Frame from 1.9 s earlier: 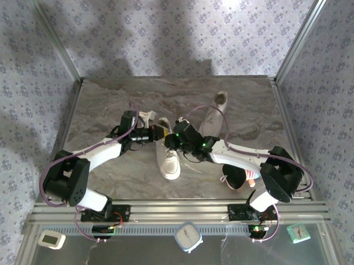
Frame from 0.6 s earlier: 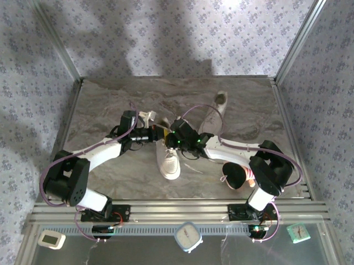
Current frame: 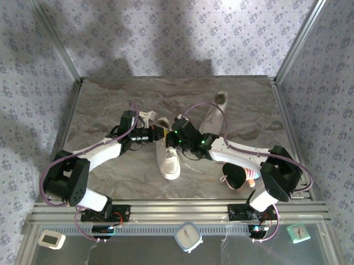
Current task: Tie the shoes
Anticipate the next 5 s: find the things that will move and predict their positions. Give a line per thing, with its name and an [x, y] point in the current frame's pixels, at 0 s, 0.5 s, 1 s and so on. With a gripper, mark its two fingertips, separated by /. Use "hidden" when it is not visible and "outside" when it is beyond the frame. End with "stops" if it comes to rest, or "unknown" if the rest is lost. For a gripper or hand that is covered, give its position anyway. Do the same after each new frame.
robot's right gripper: [168, 138]/[168, 138] [173, 143]/[173, 143] [175, 146]/[175, 146] [174, 142]/[179, 143] [171, 140]/[173, 140] [169, 140]/[173, 141] [168, 140]/[171, 141] [169, 138]/[169, 138] [172, 143]/[172, 143] [177, 150]/[178, 150] [182, 153]/[182, 153]

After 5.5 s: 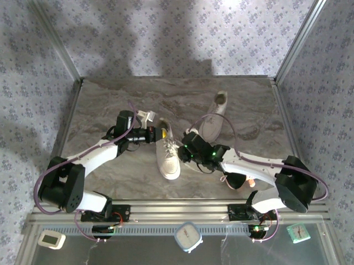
robot's right gripper: [181, 151]/[185, 151] [170, 148]/[174, 146] [168, 147]/[173, 145] [169, 146]/[171, 145] [170, 145]/[171, 145] [171, 151]/[172, 151] [171, 152]/[171, 152] [167, 153]/[169, 151] [169, 153]/[171, 151] [172, 152]/[172, 151] [176, 149]/[176, 149]

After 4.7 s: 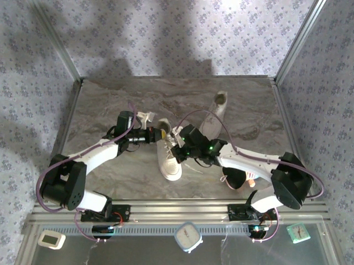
robot's right gripper: [173, 150]/[173, 150] [174, 149]/[174, 149] [166, 150]/[168, 149] [169, 147]/[174, 145] [165, 153]/[172, 149] [173, 146]/[178, 144] [168, 148]/[181, 143] [169, 150]/[179, 145] [178, 145]/[185, 143] [162, 152]/[168, 149] [159, 151]/[166, 148]

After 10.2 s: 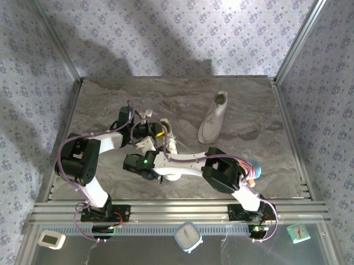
robot's right gripper: [159, 152]/[164, 149] [159, 152]/[163, 149] [160, 151]/[165, 149] [162, 149]/[167, 147] [164, 148]/[166, 148] [166, 149]/[167, 149] [168, 150]/[168, 150] [174, 147]/[174, 147] [176, 150]/[176, 150] [177, 159]/[177, 159] [178, 160]/[178, 160]

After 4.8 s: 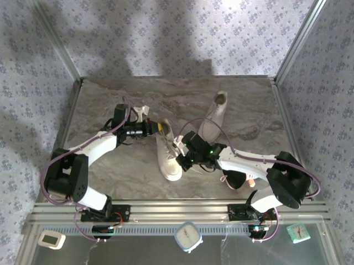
robot's left gripper: [161, 128]/[161, 128] [159, 128]/[159, 128] [162, 127]/[162, 127] [166, 135]/[166, 135] [162, 131]/[162, 131] [161, 127]/[161, 127] [163, 129]/[163, 129] [161, 132]/[161, 132] stops
robot's right gripper: [178, 159]/[178, 159] [178, 162]/[178, 161] [177, 162]/[177, 162] [174, 160]/[174, 160] [175, 167]/[175, 167] [175, 172]/[175, 172] [174, 158]/[180, 153] [174, 139]/[183, 140] [168, 133]/[175, 134] [169, 133]/[170, 133] [180, 128]/[180, 128]

